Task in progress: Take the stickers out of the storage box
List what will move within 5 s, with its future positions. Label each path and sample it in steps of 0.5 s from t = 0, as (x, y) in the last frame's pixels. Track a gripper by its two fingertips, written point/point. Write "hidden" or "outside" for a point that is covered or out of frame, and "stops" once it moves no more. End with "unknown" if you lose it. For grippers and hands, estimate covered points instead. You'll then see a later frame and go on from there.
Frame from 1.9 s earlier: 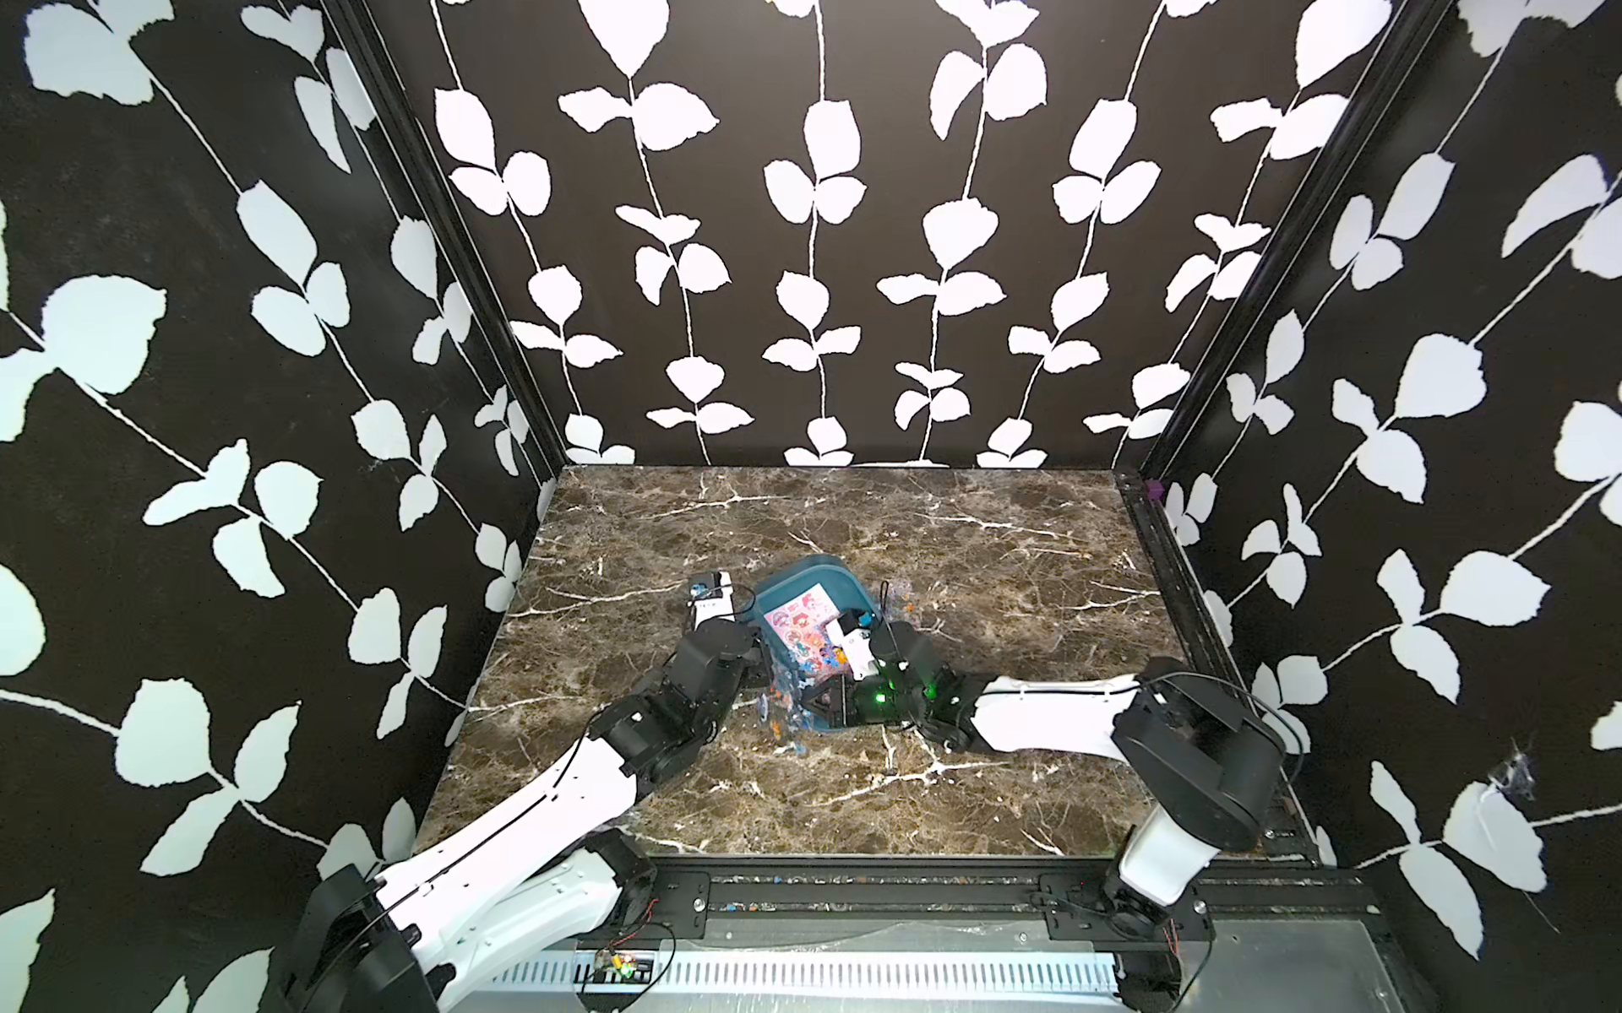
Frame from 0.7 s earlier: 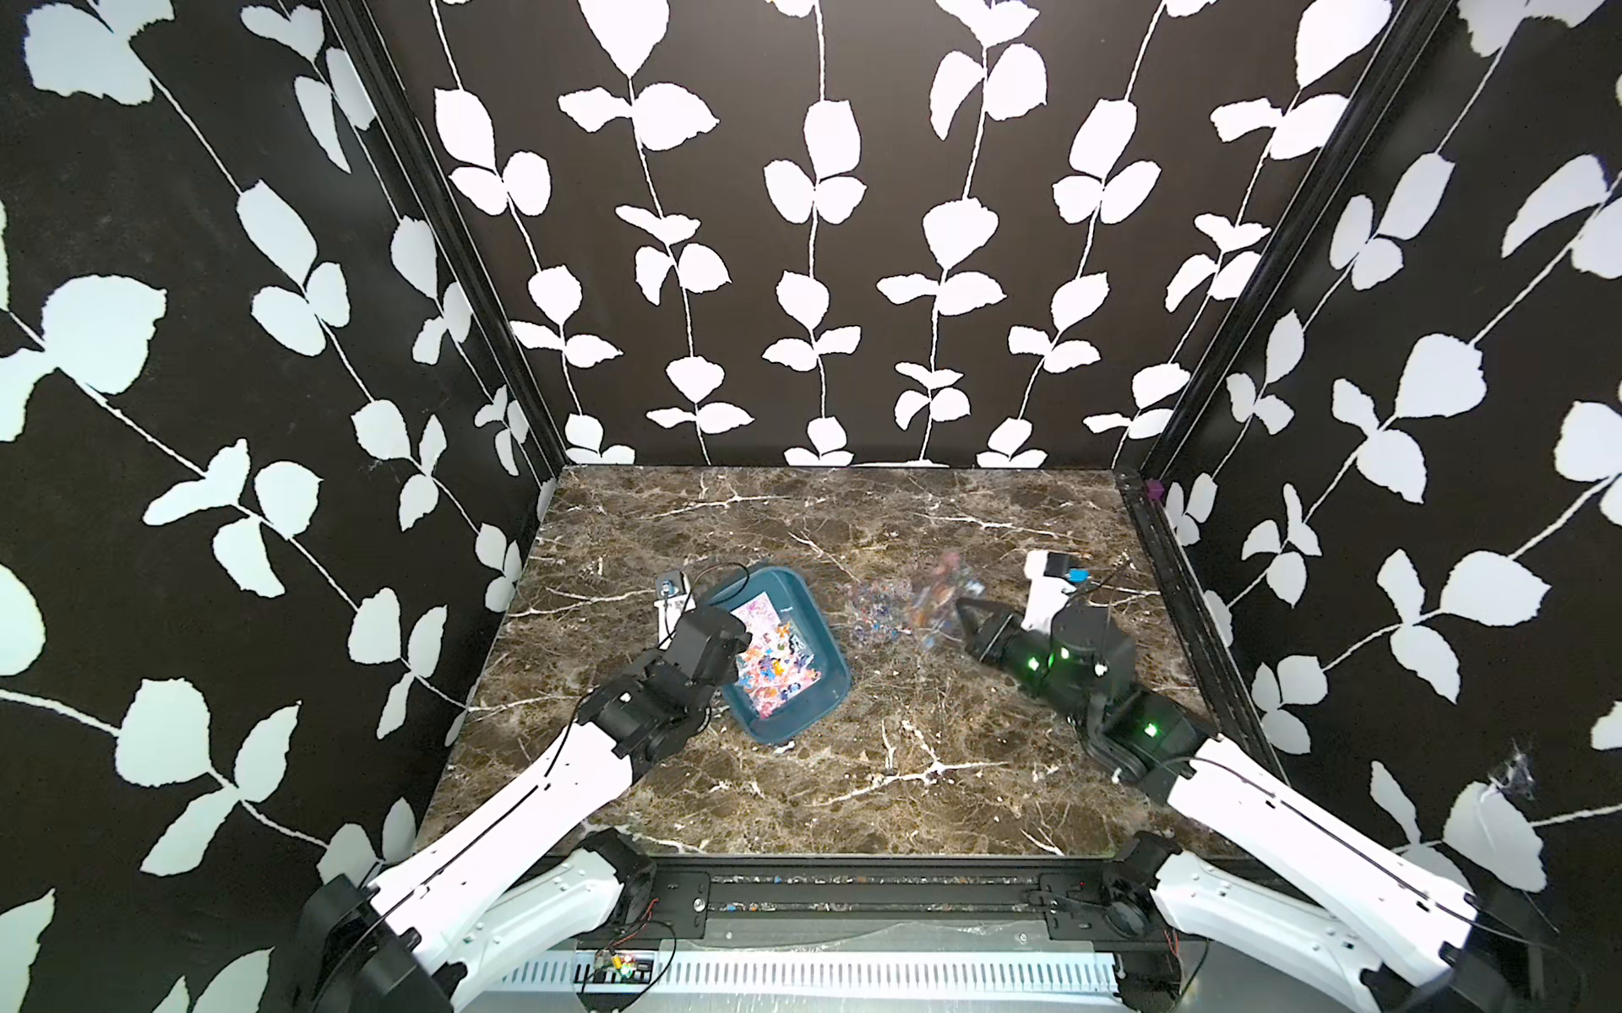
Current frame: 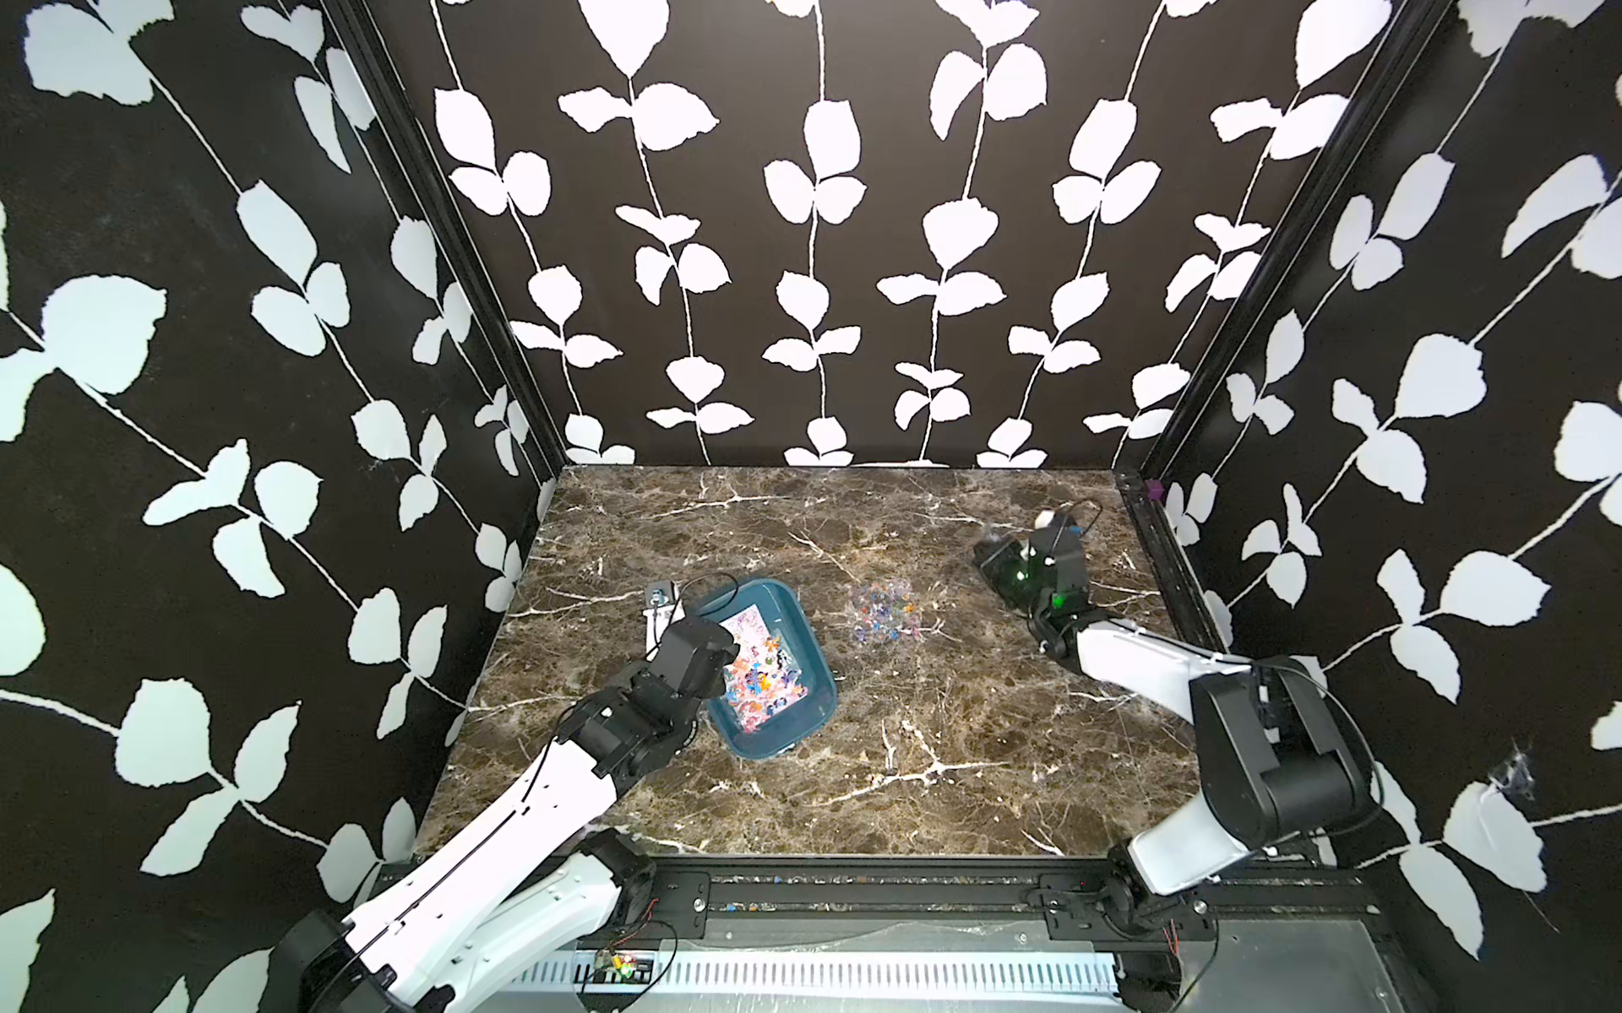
clear multicolored sticker sheet: (1011, 567) (972, 594) (946, 611) (953, 605) stops
right gripper: (981, 550)/(976, 560) (979, 592)/(973, 604) (978, 622)/(971, 634) (975, 617)/(970, 627) (971, 601)/(964, 616) (984, 614)/(977, 629) (926, 644)/(923, 659) (820, 682)/(824, 698) (784, 694)/(792, 714) stops

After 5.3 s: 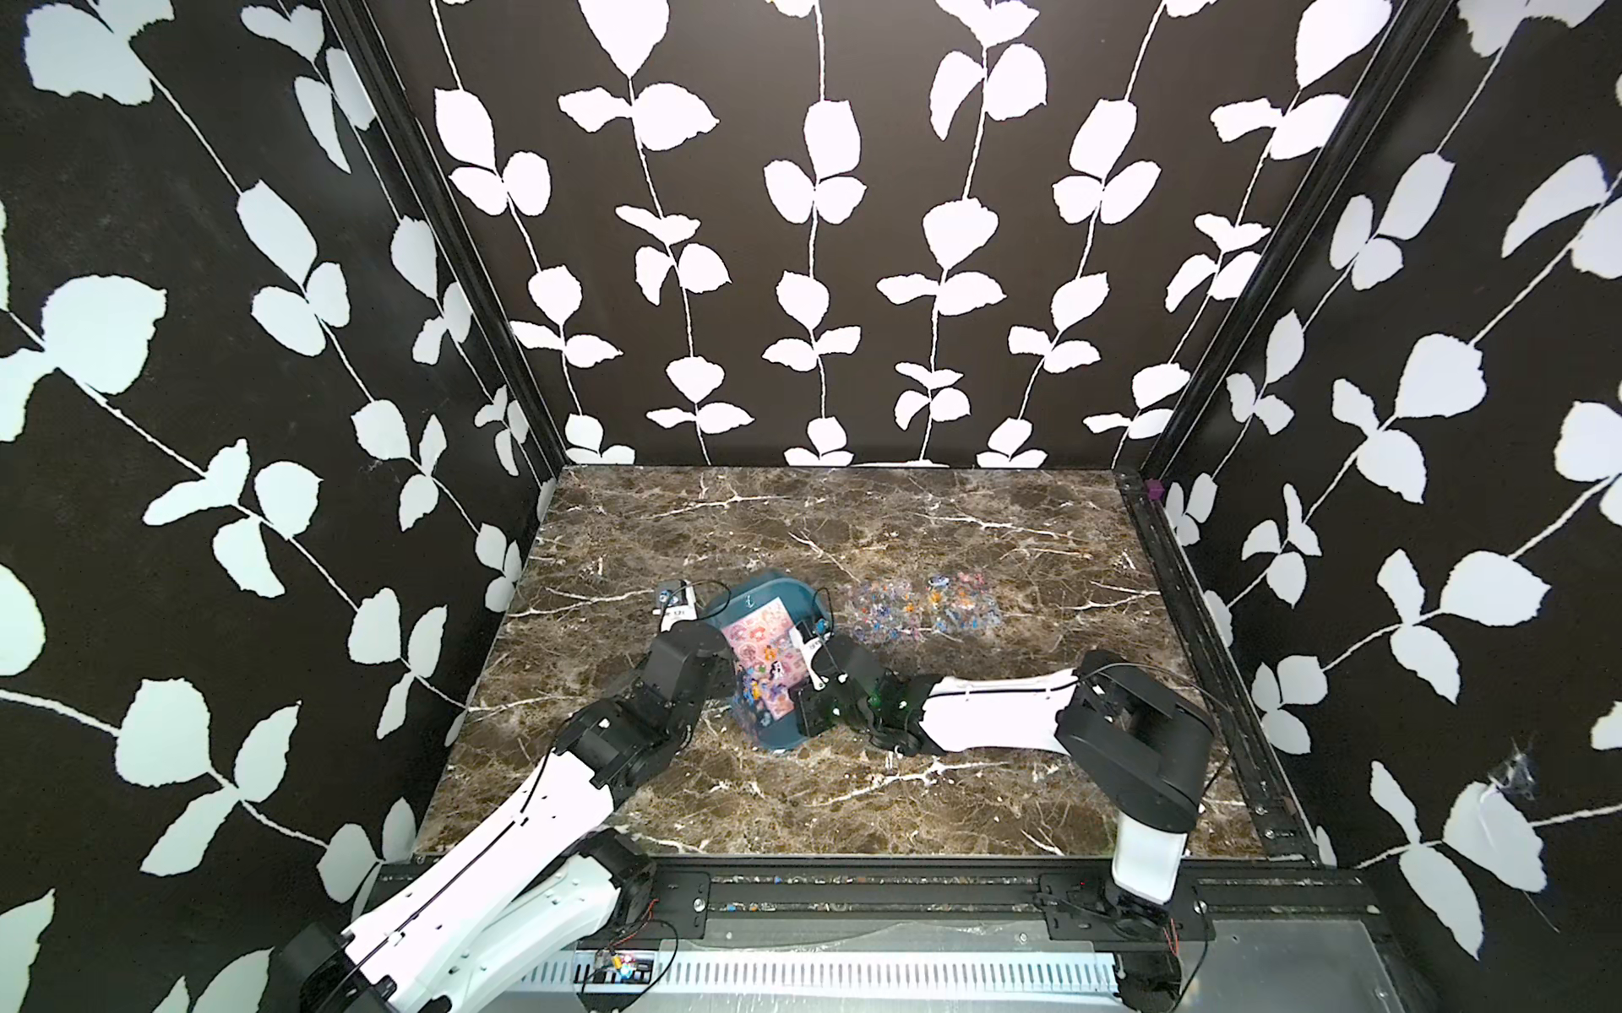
right gripper: (791, 694)/(798, 724) (798, 702)/(808, 734) (802, 697)/(817, 733) (802, 695)/(819, 732) (785, 727)/(806, 758) (786, 754)/(810, 778) (801, 761)/(826, 782) (797, 754)/(828, 778) (803, 755)/(835, 775) (761, 767)/(777, 801) (758, 764)/(773, 799)

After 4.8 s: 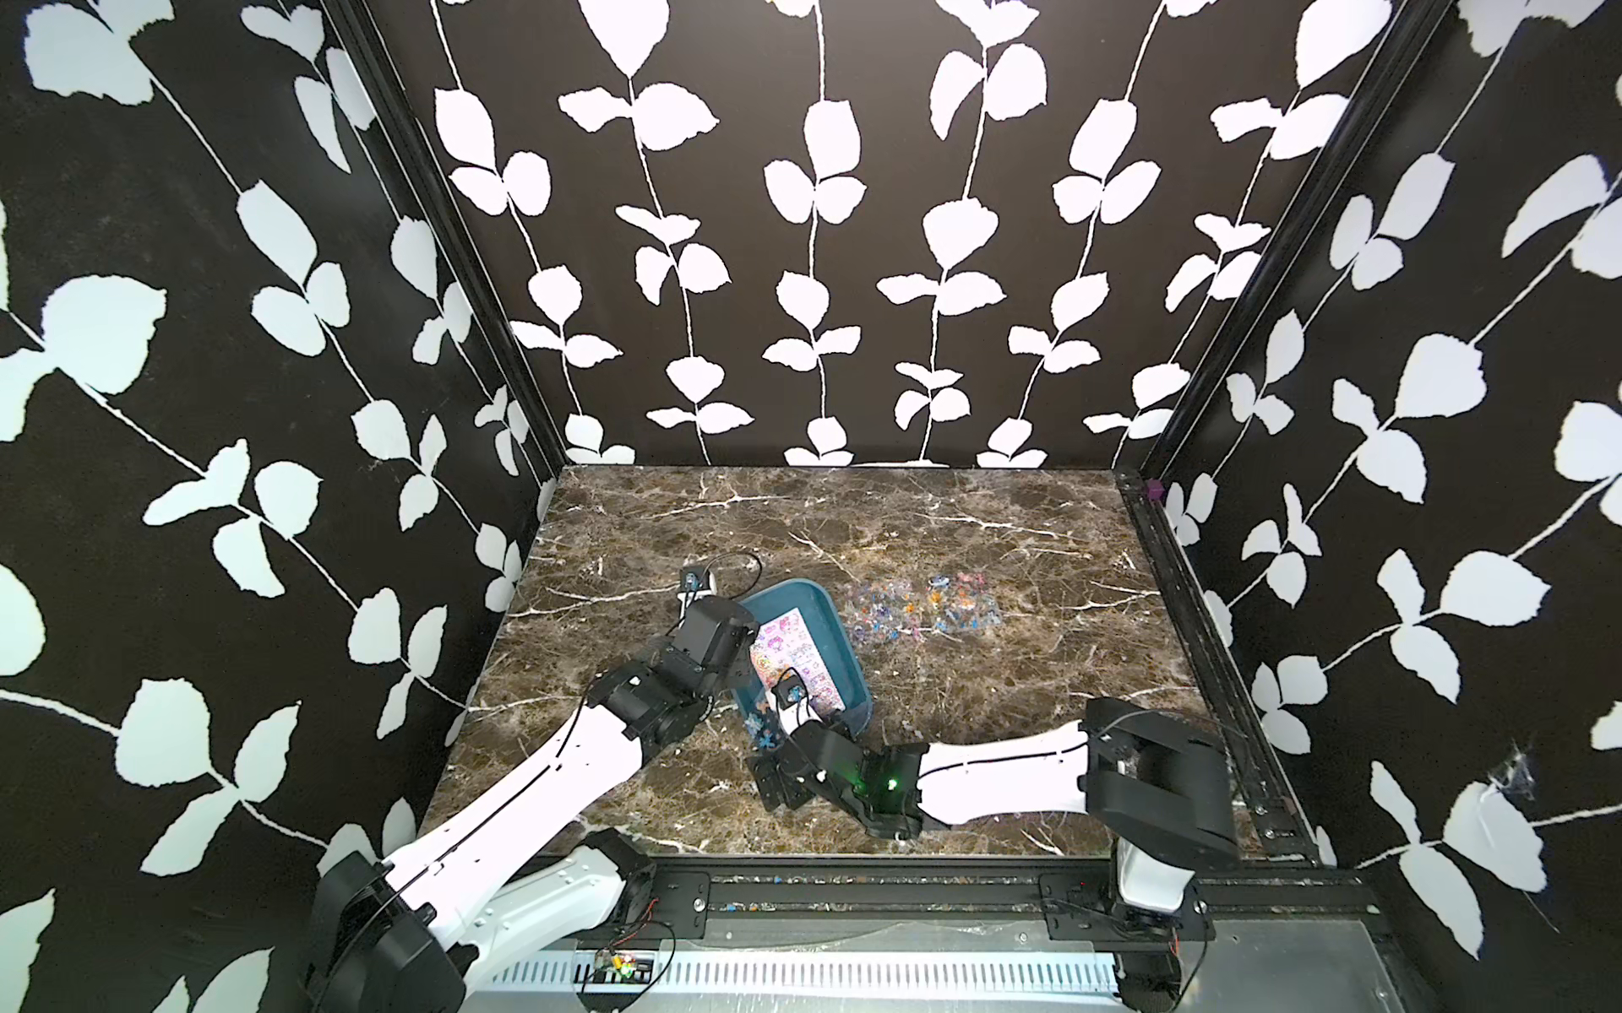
clear sheet of blue stickers: (770, 722) (775, 724) (780, 723) (778, 718) (851, 666) (987, 611) (1035, 596) (1051, 595) (1043, 595) (1042, 595) (1060, 593)
right gripper: (753, 765)/(768, 803) (764, 763)/(779, 796) (770, 764)/(782, 792) (781, 748)/(792, 761) (868, 706)/(876, 716) (1003, 632)/(1013, 638) (1024, 608)/(1040, 605) (1018, 603)/(1035, 598) (1003, 599)/(1027, 594) (988, 591)/(1032, 588) (976, 576)/(1037, 576)

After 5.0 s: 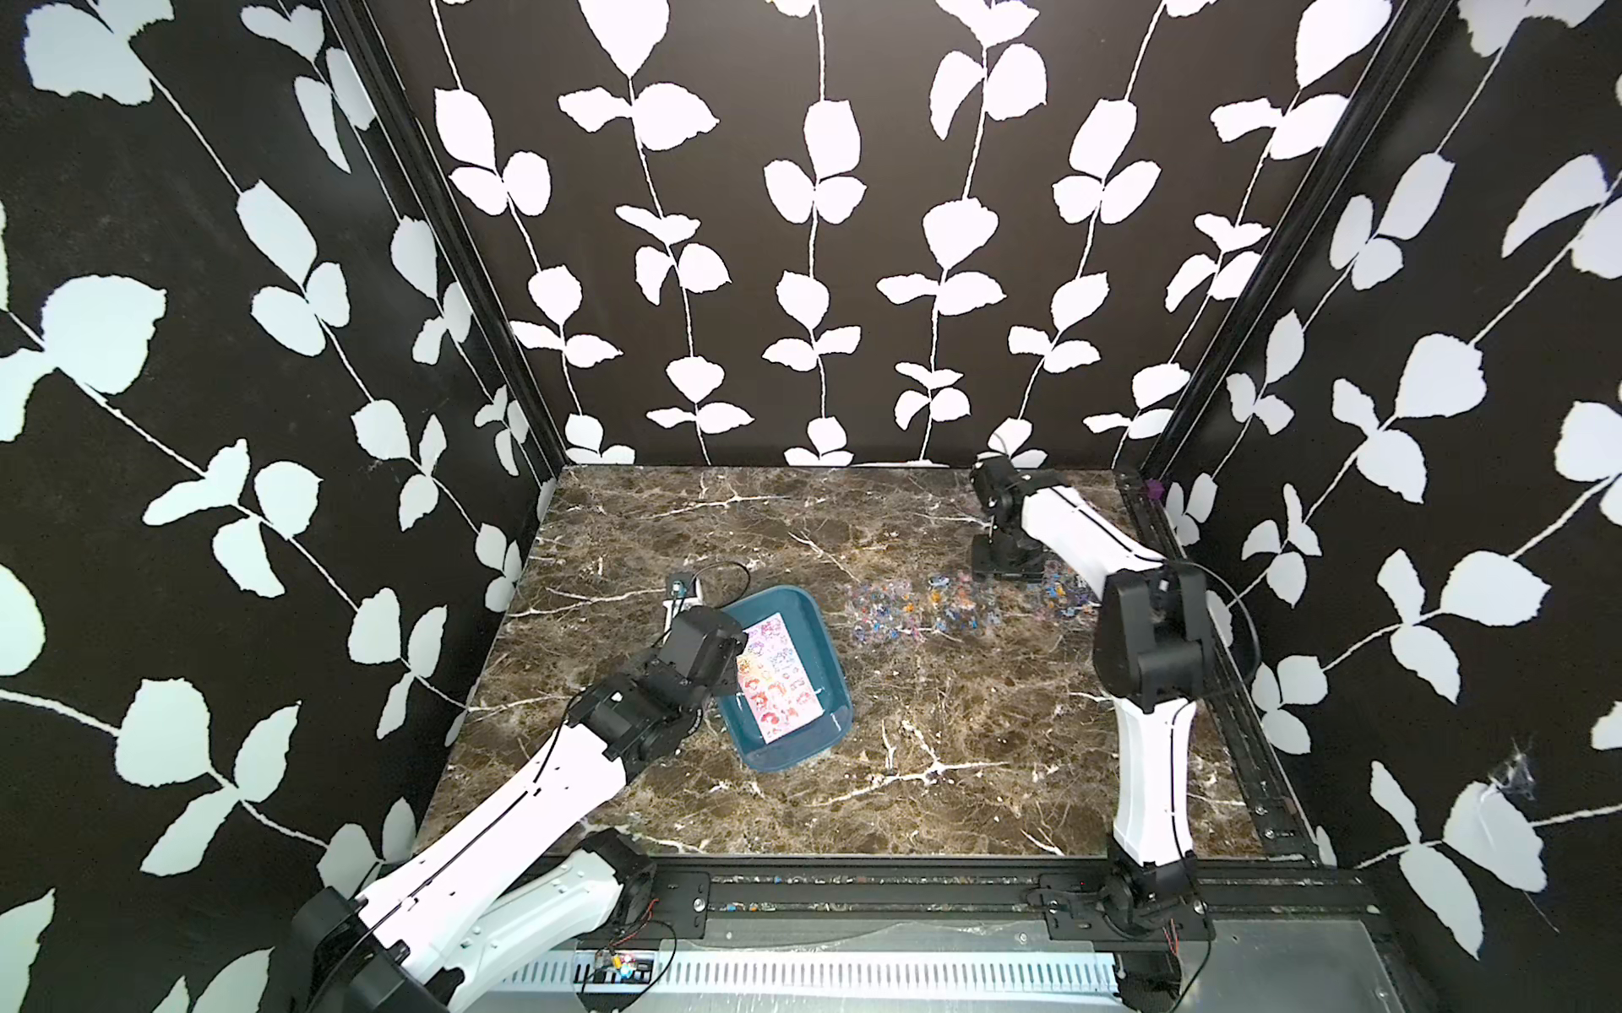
pink sticker sheet: (775, 676) (782, 680) (791, 679) (783, 691) (774, 709) (770, 730) (769, 733) (772, 728) (768, 721) (764, 712) (771, 705)
right gripper: (976, 575)/(1037, 575) (893, 653)/(923, 674) (816, 689)/(833, 724) (783, 702)/(796, 734) (775, 696)/(787, 729) (771, 705)/(794, 737) (774, 716)/(804, 744) (766, 728)/(794, 752) (756, 734)/(782, 755) (751, 735)/(774, 751) (765, 727)/(777, 737)

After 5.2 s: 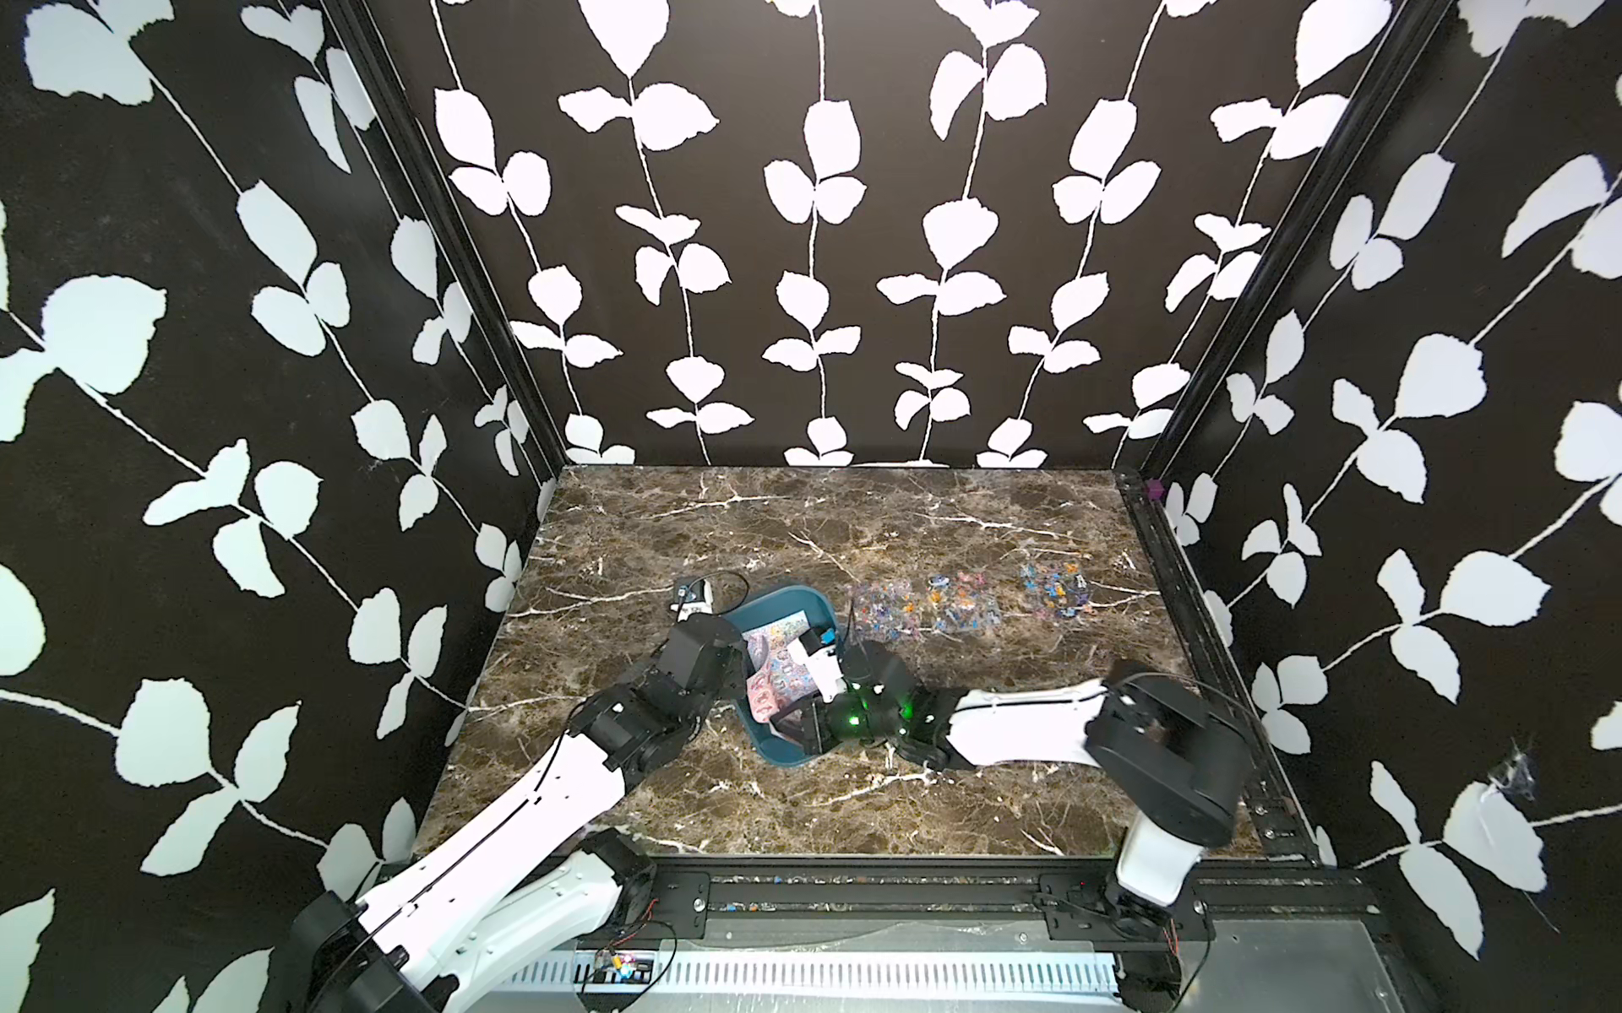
teal storage box: (791, 676) (775, 679) (751, 683) (754, 684) (759, 684) (764, 686) (767, 684) (770, 684) (774, 687) stops
pink sticker sheet: (773, 702) (845, 683) (949, 666) (1021, 760) (1021, 760) (1017, 748) (1000, 731) (983, 709) stops
white patterned sticker sheet: (786, 676) (768, 678) (741, 681) (744, 681) (750, 682) (756, 683) (758, 681) (760, 679) (768, 685) (776, 690) (779, 691)
left gripper: (735, 684)/(745, 679) (717, 688)/(727, 682) (695, 693)/(705, 688) (695, 694)/(705, 689) (698, 694)/(708, 689) (703, 694)/(713, 689) (705, 694)/(715, 689) (707, 694)/(717, 689) (713, 693)/(723, 688) stops
right gripper: (770, 724)/(778, 732) (844, 713)/(852, 721) (951, 707)/(959, 715) (990, 742)/(1000, 747) (997, 732)/(1007, 737) (1017, 721)/(1027, 727) (998, 705)/(1008, 713) (978, 682)/(988, 692) (971, 693)/(981, 710) (962, 720)/(973, 743) (961, 736)/(972, 760)

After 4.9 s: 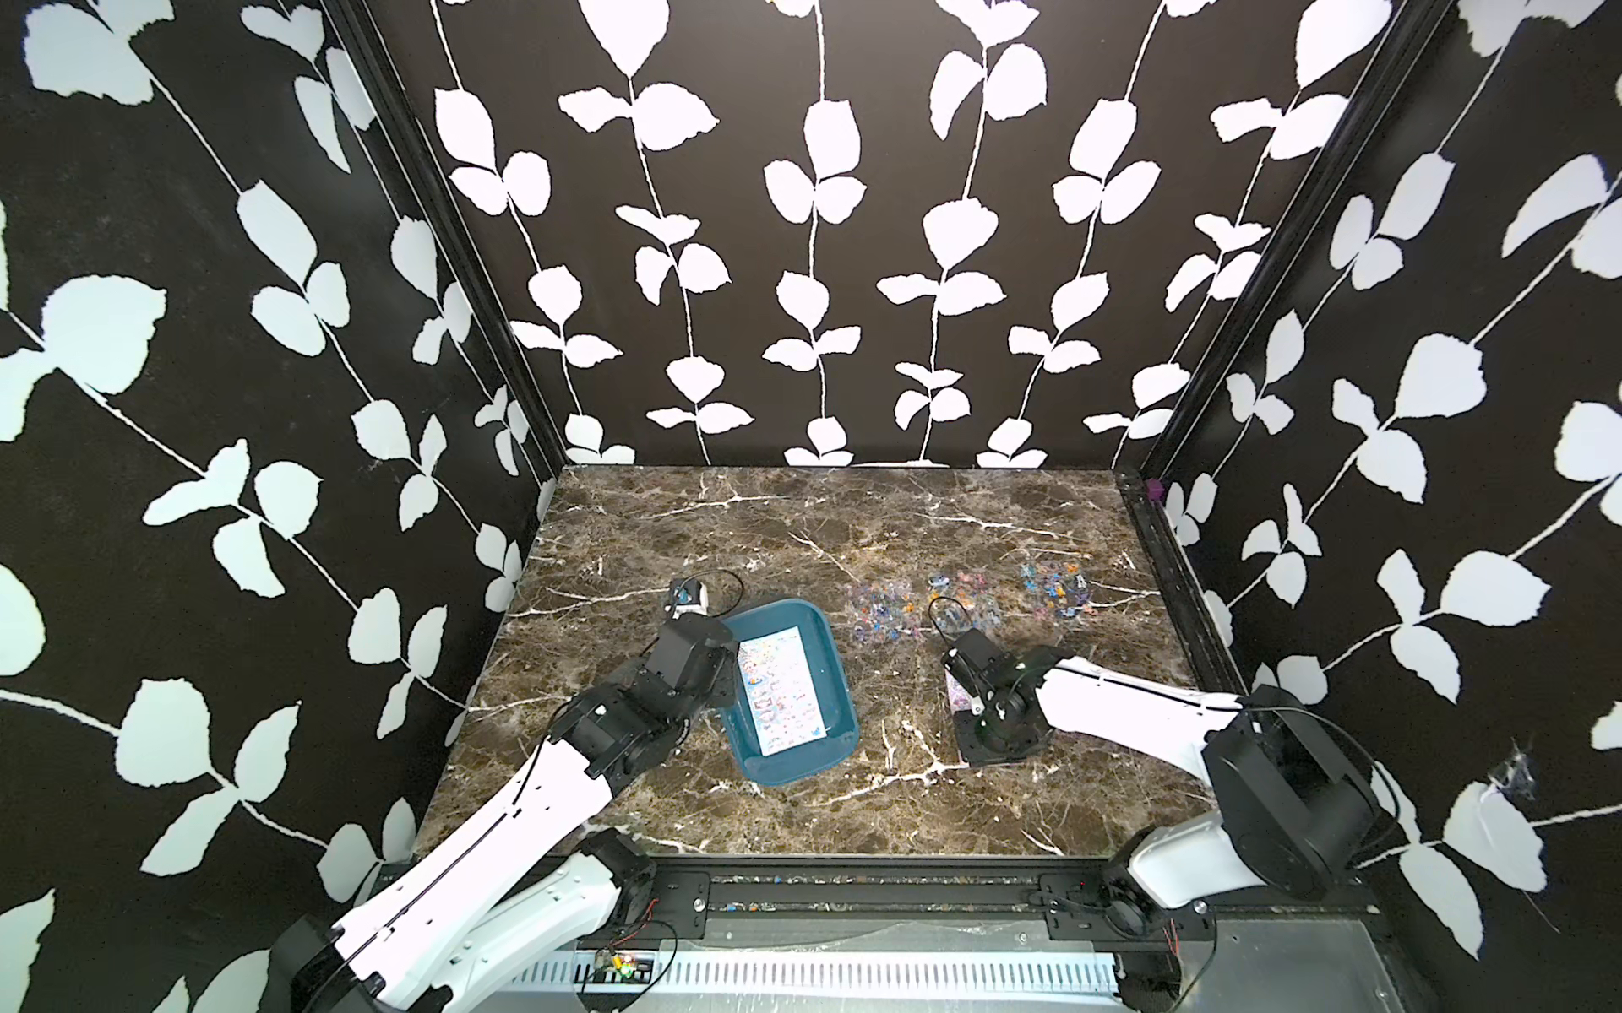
white patterned sticker sheet: (781, 691) (773, 689) (769, 690) (772, 690) (773, 686) (765, 684) (773, 679) (783, 661) (759, 678) (749, 697) (748, 704)
right gripper: (961, 739)/(973, 762) (941, 717)/(953, 743) (861, 694)/(879, 726) (783, 708)/(803, 747) (774, 708)/(790, 737) (786, 696)/(796, 729) (783, 684)/(803, 724) (770, 669)/(791, 714) (741, 683)/(764, 723) (728, 701)/(756, 728) (730, 714)/(758, 734)

